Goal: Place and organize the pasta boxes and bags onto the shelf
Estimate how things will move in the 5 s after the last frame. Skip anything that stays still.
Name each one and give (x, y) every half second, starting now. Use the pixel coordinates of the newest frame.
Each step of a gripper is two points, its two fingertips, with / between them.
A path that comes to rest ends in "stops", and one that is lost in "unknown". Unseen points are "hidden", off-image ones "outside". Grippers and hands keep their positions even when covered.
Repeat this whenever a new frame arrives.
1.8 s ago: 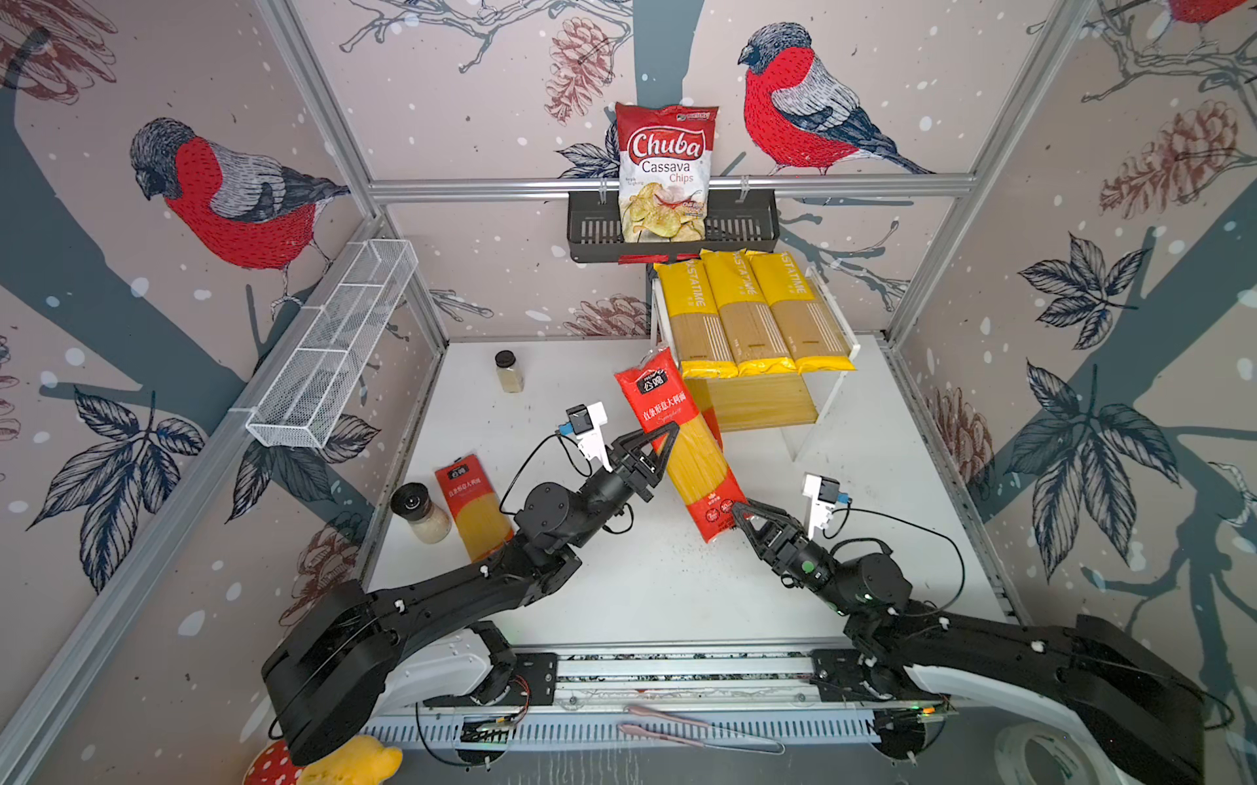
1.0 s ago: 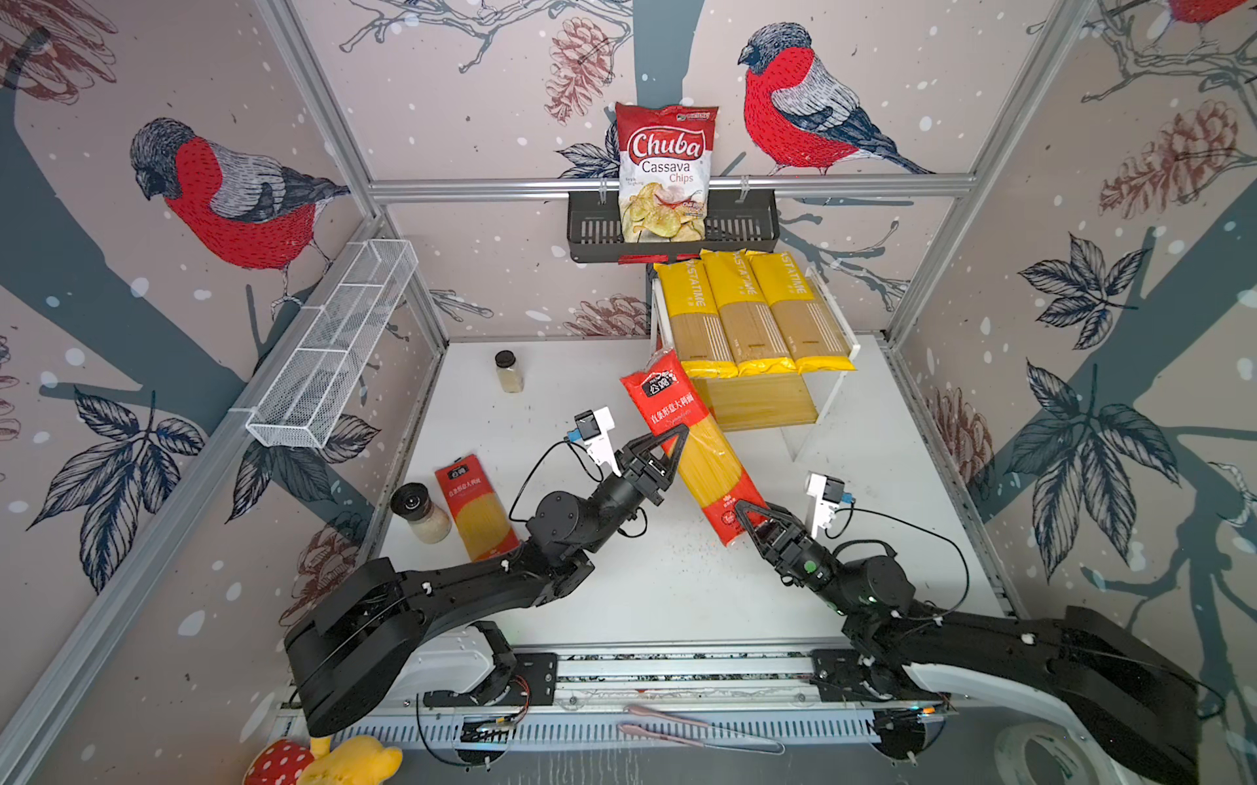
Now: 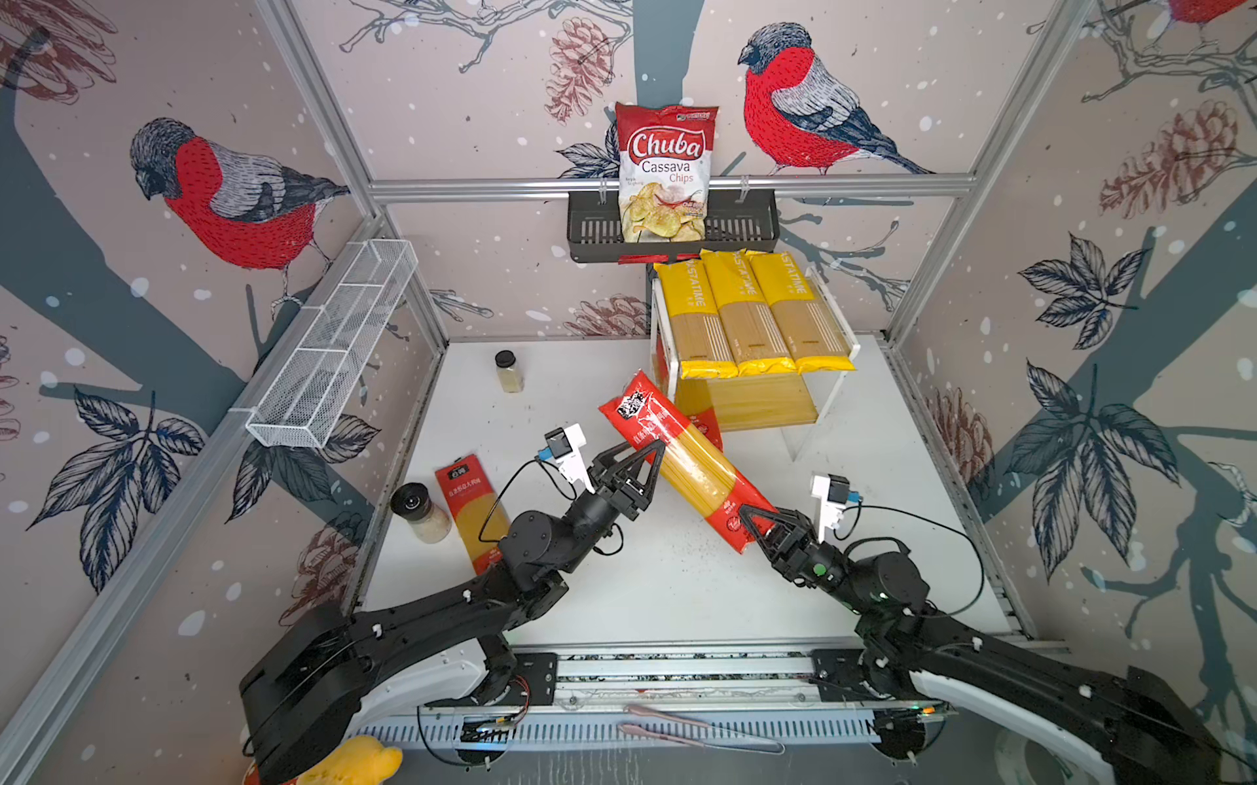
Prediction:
red spaghetti bag: (687, 461) (700, 469) (712, 476) (723, 480) (740, 468) (757, 456) (767, 445) (767, 422) (752, 403) (740, 394) (733, 391)
robot's left gripper: (650, 435)/(663, 443) (624, 449)/(639, 454) (624, 451)/(640, 455) (654, 472)/(672, 475) (707, 452)/(715, 455) (733, 439)/(741, 440) (741, 437)/(759, 442) (724, 430)/(743, 437) (676, 438)/(698, 447) (657, 445)/(681, 452) (649, 449)/(673, 456)
robot's right gripper: (742, 506)/(742, 503) (754, 513)/(755, 511) (765, 508)/(766, 508) (770, 508)/(770, 507) (783, 505)/(783, 503) (796, 493)/(798, 494) (803, 485)/(804, 486) (798, 461)/(799, 463) (778, 435)/(779, 438) (763, 426)/(763, 430) (748, 417)/(750, 432)

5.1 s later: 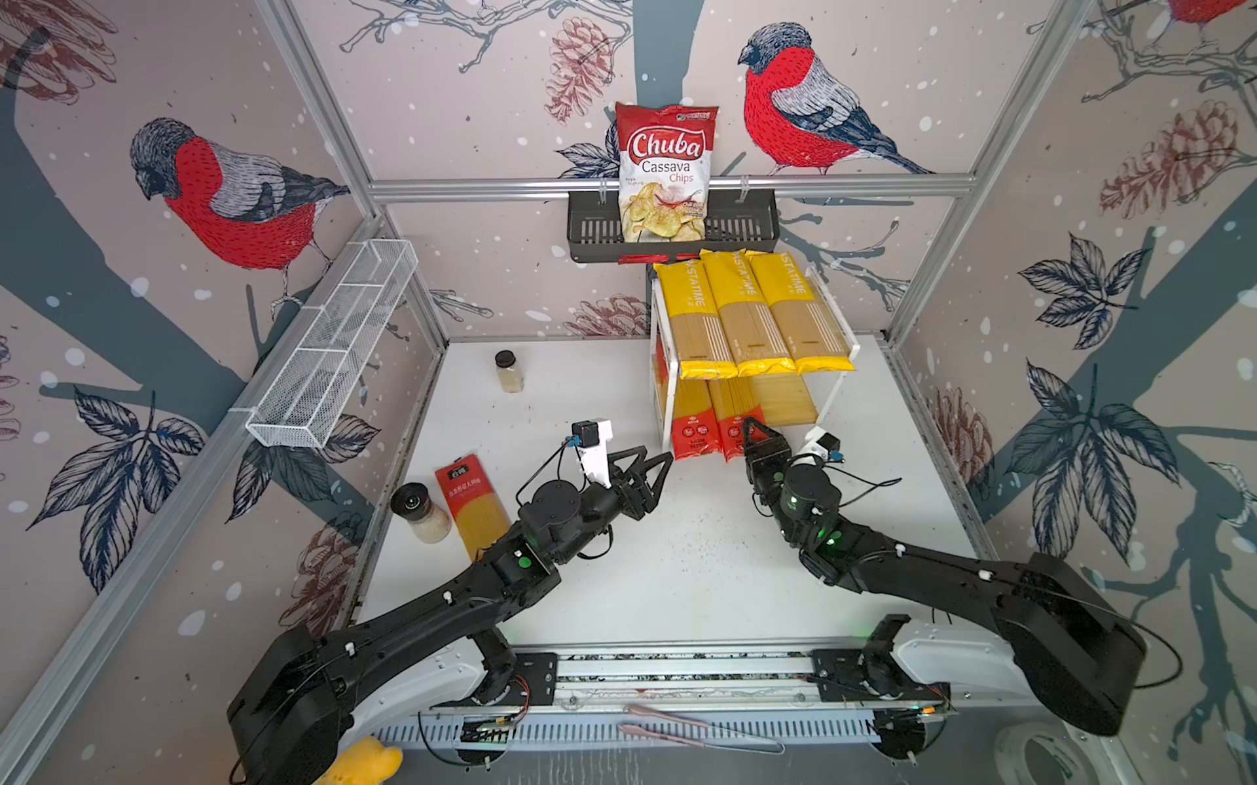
red spaghetti bag: (483, 524) (483, 524) (483, 524) (483, 524) (483, 524) (483, 524) (483, 524) (492, 527) (559, 539) (607, 551) (609, 551)
robot's left gripper: (647, 449)/(671, 456) (643, 452)/(667, 458) (633, 455)/(658, 459) (597, 458)/(624, 456) (545, 462)/(573, 453) (478, 453)/(508, 436) (481, 452)/(510, 436) (488, 453)/(517, 437) (521, 453)/(552, 442) (553, 492)/(582, 484) (561, 537)/(590, 529)
robot's right gripper: (747, 420)/(749, 434) (748, 428)/(748, 432) (752, 427)/(754, 442) (733, 486)/(742, 494) (630, 533)/(645, 530) (534, 551)/(552, 542) (513, 574)/(533, 564) (513, 566)/(516, 565) (609, 568)/(609, 567) (641, 598)/(649, 595) (624, 559)/(642, 558)

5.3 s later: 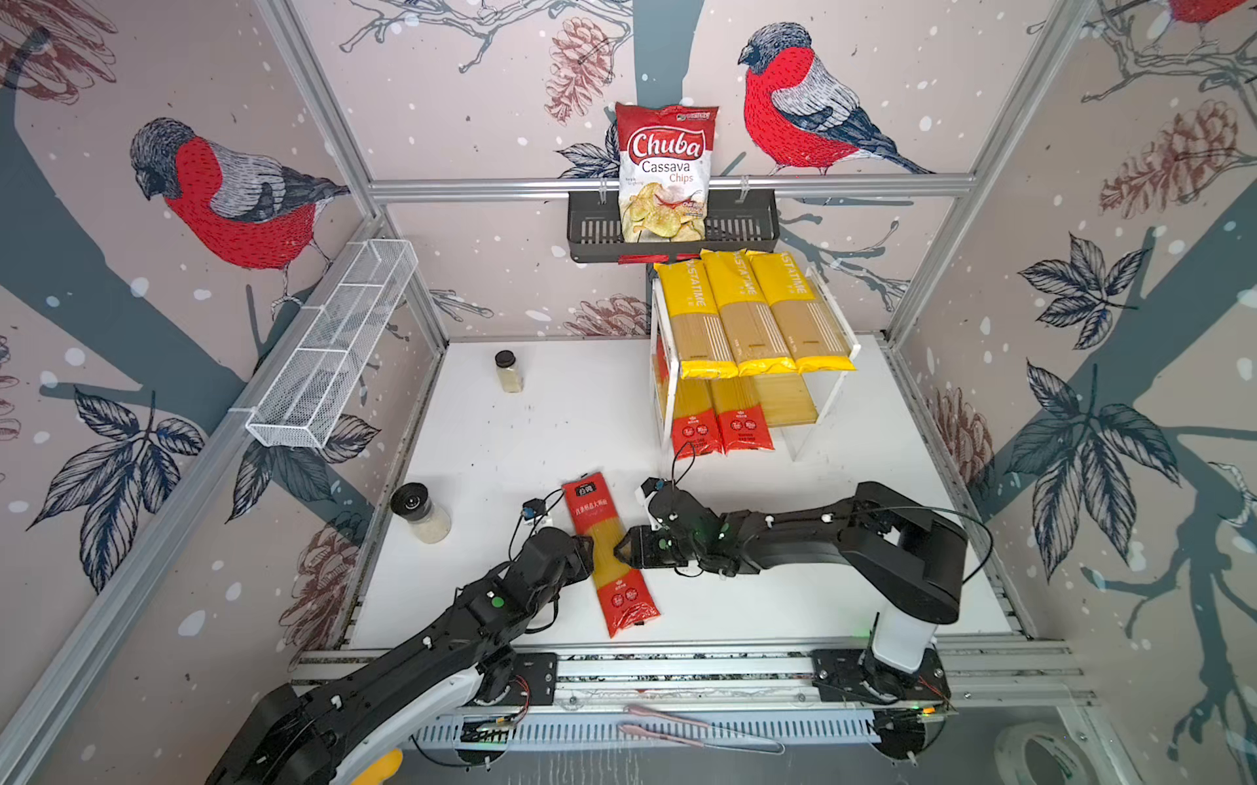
red spaghetti bag: (609, 551) (607, 548) (608, 553) (628, 533) (656, 506) (671, 496) (672, 503) (681, 507) (698, 502) (713, 478) (721, 456)
robot's left gripper: (569, 549)/(591, 541) (584, 549)/(594, 545) (583, 525)/(597, 520) (577, 487)/(598, 484) (614, 475)/(636, 487) (649, 481)/(665, 496) (669, 479)/(678, 489) (680, 483)/(685, 488) (702, 479)/(707, 480) (719, 455)/(724, 455) (715, 423)/(720, 422)
robot's right gripper: (615, 553)/(632, 553) (609, 550)/(617, 550) (608, 554)/(611, 554) (626, 538)/(630, 537) (662, 511)/(664, 509) (679, 508)/(681, 506) (679, 524)/(679, 522) (688, 524)/(691, 519) (705, 516)/(713, 512) (733, 503)/(741, 505) (735, 502)/(744, 508)

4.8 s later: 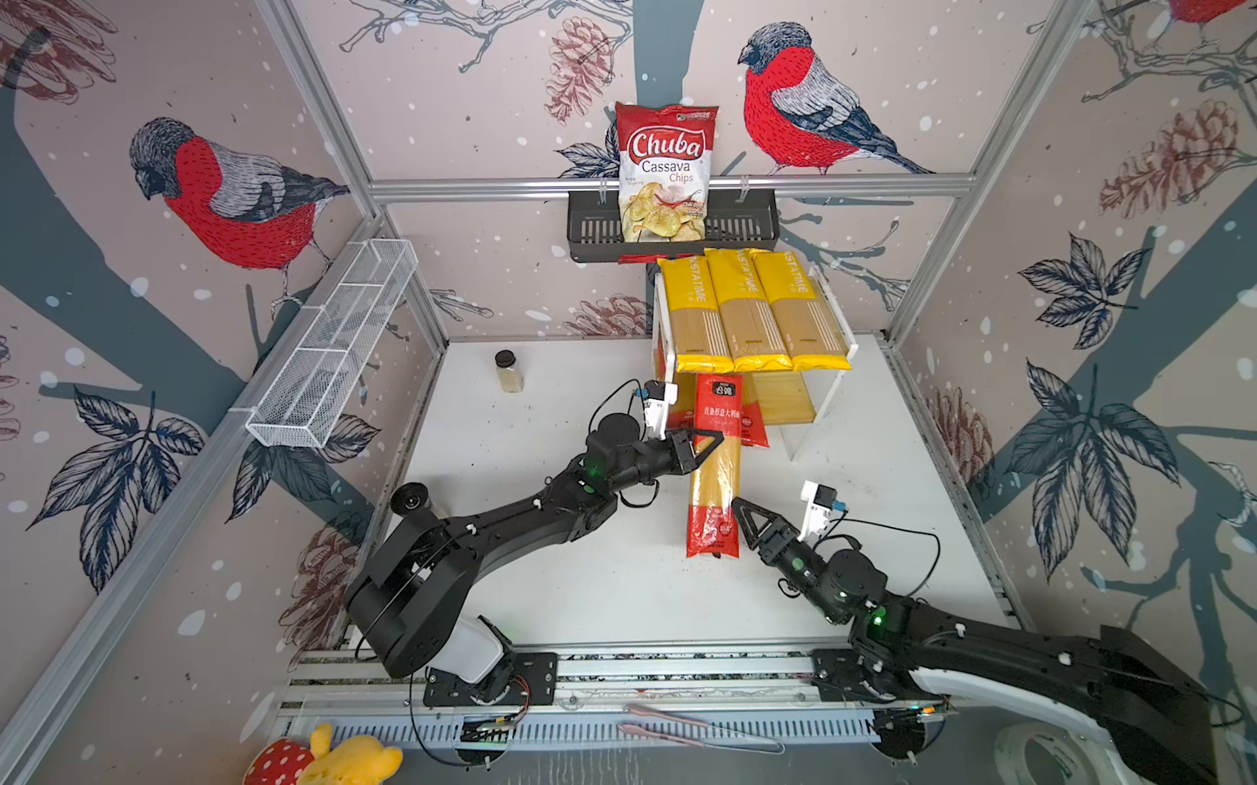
red spaghetti bag: (717, 463) (727, 445) (736, 442) (753, 433) (778, 420) (779, 406) (775, 389) stops
robot's left gripper: (716, 435)/(721, 434) (720, 414)/(724, 412) (732, 414)/(736, 411) (736, 409)/(744, 403) (729, 413)/(739, 406) (721, 429)/(732, 423) (699, 437)/(713, 434) (694, 442)/(709, 440) (688, 444)/(705, 444) (685, 446)/(702, 446) (678, 446)/(696, 446)
robot's right gripper: (735, 501)/(745, 506) (738, 504)/(744, 510) (747, 493)/(749, 497) (759, 484)/(759, 486) (786, 468)/(788, 471) (786, 450)/(787, 453) (777, 424)/(780, 429) (773, 414)/(779, 425) (776, 434)/(782, 445) (776, 423)/(779, 427) (780, 430)/(784, 436)

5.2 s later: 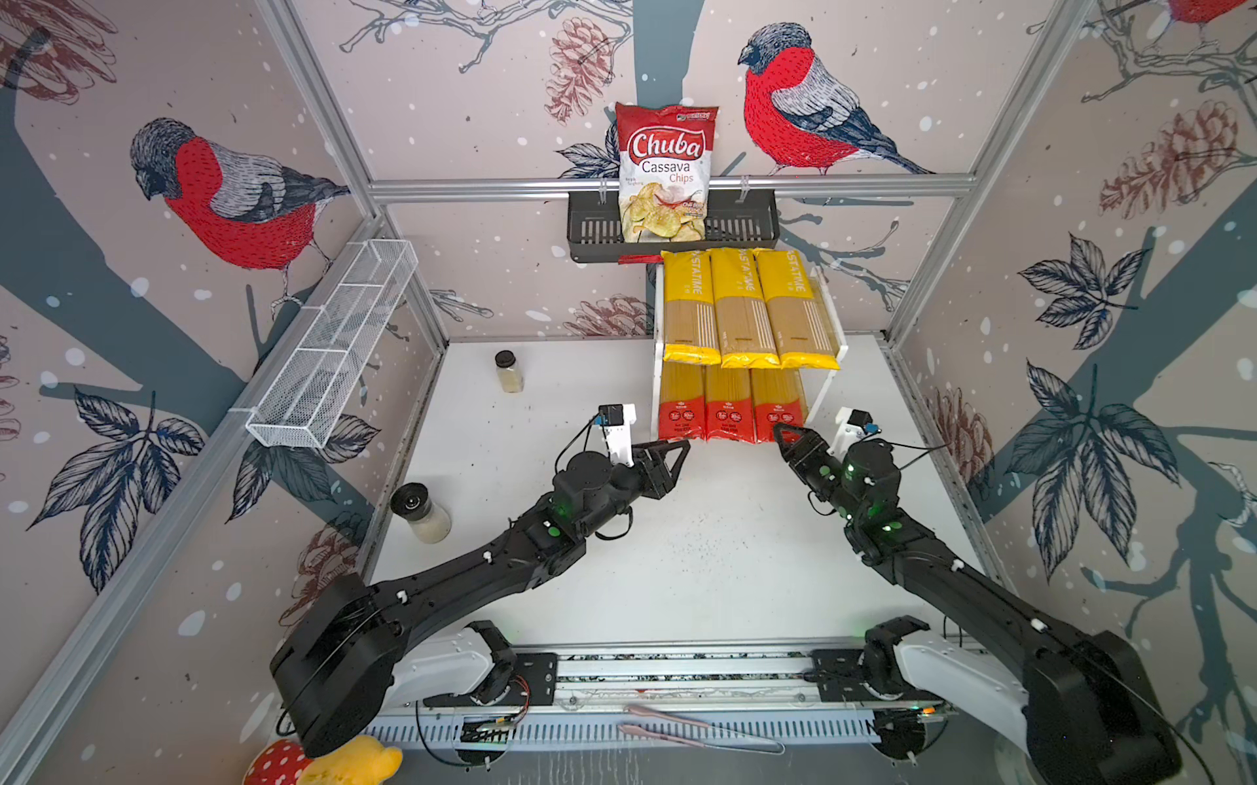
robot's left gripper: (670, 443)/(689, 444) (625, 448)/(653, 455) (548, 455)/(583, 457) (470, 465)/(507, 454) (486, 451)/(524, 446) (468, 448)/(517, 435) stops
robot's right gripper: (776, 426)/(786, 438) (769, 460)/(789, 472) (841, 443)/(872, 460) (865, 441)/(897, 457) (868, 439)/(900, 453) (859, 436)/(893, 449) stops

